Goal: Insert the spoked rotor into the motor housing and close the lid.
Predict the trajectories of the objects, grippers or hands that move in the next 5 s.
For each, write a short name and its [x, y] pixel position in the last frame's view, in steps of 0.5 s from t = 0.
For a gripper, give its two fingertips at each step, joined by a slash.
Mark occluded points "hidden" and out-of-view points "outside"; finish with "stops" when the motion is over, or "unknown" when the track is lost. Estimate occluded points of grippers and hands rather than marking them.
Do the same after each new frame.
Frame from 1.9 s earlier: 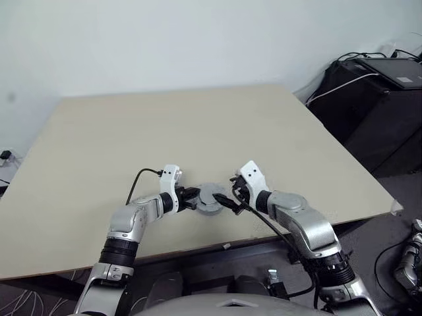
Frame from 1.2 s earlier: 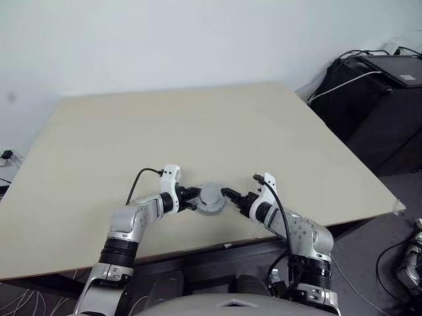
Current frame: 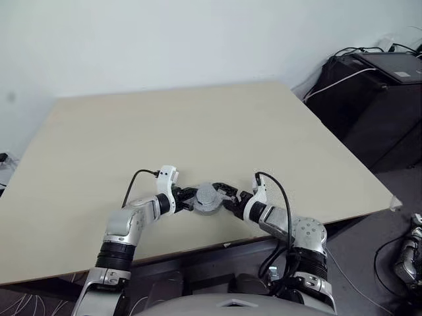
gray round motor housing: [208, 200] [203, 199] [202, 201] [200, 203] [199, 203] [196, 196] [194, 189] [187, 188] [180, 198] stops
gray round lid: [207, 196] [202, 196] [201, 197] [199, 199] [198, 199] [196, 192] [194, 185] [187, 184] [180, 194] stops
left gripper: [200, 190]/[196, 209] [195, 190]/[193, 209] [195, 190]/[193, 209] [194, 189]/[192, 209] [192, 189]/[190, 208] [183, 192]/[181, 205] [174, 194]/[173, 201] [172, 193]/[171, 200] [177, 193]/[174, 202] stops
right gripper: [212, 184]/[220, 201] [206, 185]/[216, 202] [206, 191]/[213, 204] [205, 199]/[211, 207] [205, 202]/[209, 208] [204, 195]/[208, 202] [203, 188]/[207, 197] [198, 187]/[202, 196] [191, 198]/[196, 207] stops

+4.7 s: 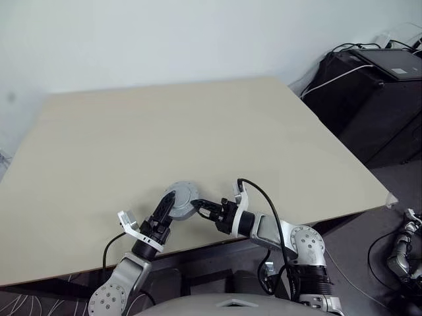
gray round motor housing: [181, 202] [180, 200] [179, 198] [180, 197] [178, 194] [161, 185] [152, 173] [147, 162] [147, 164] [146, 169] [147, 169]
gray round lid: [181, 198] [180, 196] [179, 195] [180, 192] [178, 191] [161, 182] [152, 170] [147, 159] [147, 161] [146, 165] [146, 166]
left gripper: [175, 191]/[173, 201] [175, 191]/[174, 200] [175, 190]/[174, 199] [175, 189]/[174, 198] [172, 186]/[171, 196] [156, 177]/[155, 187] [147, 165]/[148, 174] [144, 153]/[145, 162] [146, 153]/[146, 164] [145, 176]/[150, 183] [144, 202]/[166, 205]
right gripper: [191, 202]/[196, 211] [190, 201]/[195, 209] [189, 199]/[194, 208] [190, 198]/[195, 207] [195, 197]/[203, 206] [210, 193]/[228, 188] [216, 198]/[236, 184] [217, 205]/[237, 188] [216, 206]/[236, 189] stops

